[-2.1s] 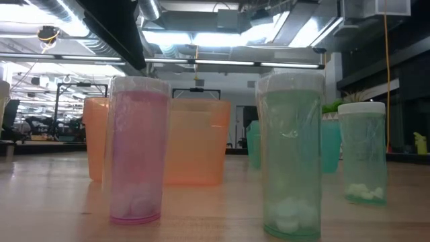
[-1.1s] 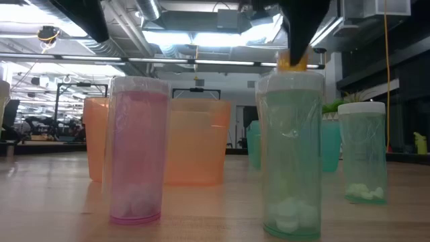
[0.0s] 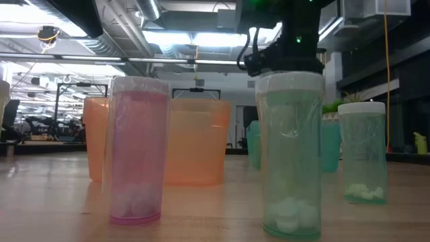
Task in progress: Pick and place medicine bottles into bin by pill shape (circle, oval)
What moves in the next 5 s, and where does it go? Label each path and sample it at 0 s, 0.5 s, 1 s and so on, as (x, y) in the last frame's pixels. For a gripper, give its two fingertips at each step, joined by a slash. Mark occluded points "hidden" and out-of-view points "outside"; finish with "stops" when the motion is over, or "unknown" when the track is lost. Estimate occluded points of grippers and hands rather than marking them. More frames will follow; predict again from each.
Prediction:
robot's left gripper: (97, 34)/(68, 6) (97, 34)/(68, 6) (98, 34)/(69, 5) (103, 33)/(78, 6) (106, 34)/(82, 7) stops
robot's right gripper: (290, 127)/(290, 124) (299, 106)/(298, 106) (396, 36)/(377, 49) outside outside outside outside outside outside outside (397, 2)/(363, 17)

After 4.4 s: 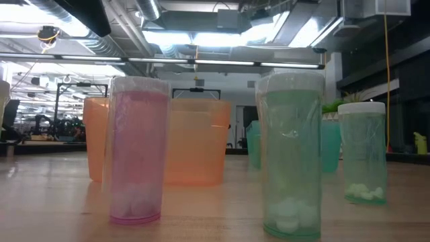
amber pill bottle: hidden (405, 34) (362, 52) (320, 70) (302, 69) (295, 90) hidden hidden hidden hidden hidden
robot's left gripper: (106, 34)/(82, 6) (106, 34)/(82, 6) (105, 34)/(82, 6) (104, 33)/(79, 5) (104, 33)/(80, 5) (106, 33)/(82, 6) (105, 33)/(82, 6) (105, 33)/(82, 6) (105, 33)/(82, 6) (105, 33)/(82, 6) (91, 33)/outside
robot's right gripper: outside outside/(393, 25) (313, 41)/(300, 43) (319, 68)/(309, 66) (307, 41)/(298, 55) (285, 84)/(280, 89) (279, 119)/(275, 120) (279, 124)/(276, 125) (274, 85)/(270, 93) (398, 8)/(363, 44) outside

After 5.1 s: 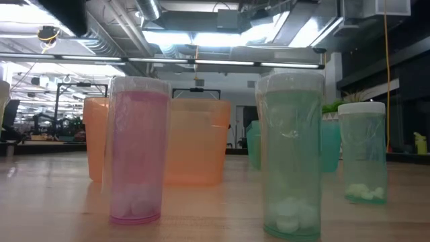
yellow pill bottle: (3, 117) (3, 117) (3, 117) (3, 118) (5, 125) (6, 126) (10, 96) (157, 60) (191, 98) hidden hidden
robot's left gripper: (79, 33)/outside outside outside outside (5, 149)/outside (7, 148)/outside (3, 116)/outside (181, 43)/(180, 34) (197, 103)/(197, 100) (194, 133)/(195, 133) (190, 137)/(190, 136)

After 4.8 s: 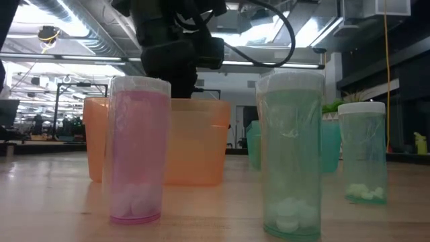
pink pill bottle: (138, 150) (138, 150) (138, 150) (138, 150) (138, 150) (139, 150) (143, 150) (146, 150) (148, 151) (160, 116) (162, 40)
robot's left gripper: (191, 136)/(192, 136) (190, 137)/(190, 136) (194, 133)/(196, 132) (204, 86)/(206, 79) (139, 2)/outside (50, 48)/outside (108, 132)/(68, 127) (141, 150)/(109, 151) (170, 142)/(148, 137) (174, 138)/(158, 133) outside

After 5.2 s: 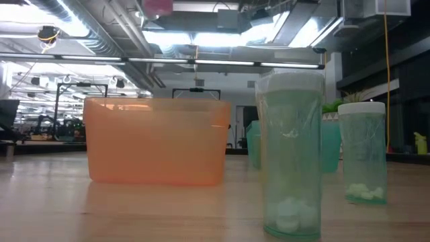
pink pill bottle: (157, 4) (157, 51) (157, 99) hidden hidden hidden hidden hidden hidden hidden hidden
robot's left gripper: outside (160, 25)/(149, 18) (172, 91)/(165, 87) (168, 132)/(163, 131) (172, 135)/(168, 134) (172, 134)/(168, 133) (172, 134)/(168, 133) (172, 117)/(168, 115) (197, 51)/(192, 36) outside outside

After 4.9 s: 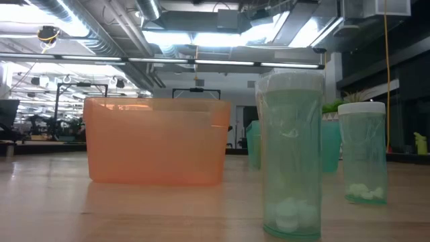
green pill bottle: (291, 155) (291, 155) (291, 155) (291, 155) (291, 155) (300, 155) (309, 155) (314, 154) (315, 153) (316, 155) (276, 78)
robot's left gripper: outside outside (206, 51)/(186, 19) (203, 126)/(185, 119) (236, 148)/(224, 144) (278, 132)/(280, 126) (302, 116)/(314, 102) (310, 112)/(324, 98) (312, 115)/(327, 105) (311, 117)/(324, 105) (309, 108)/(318, 97)

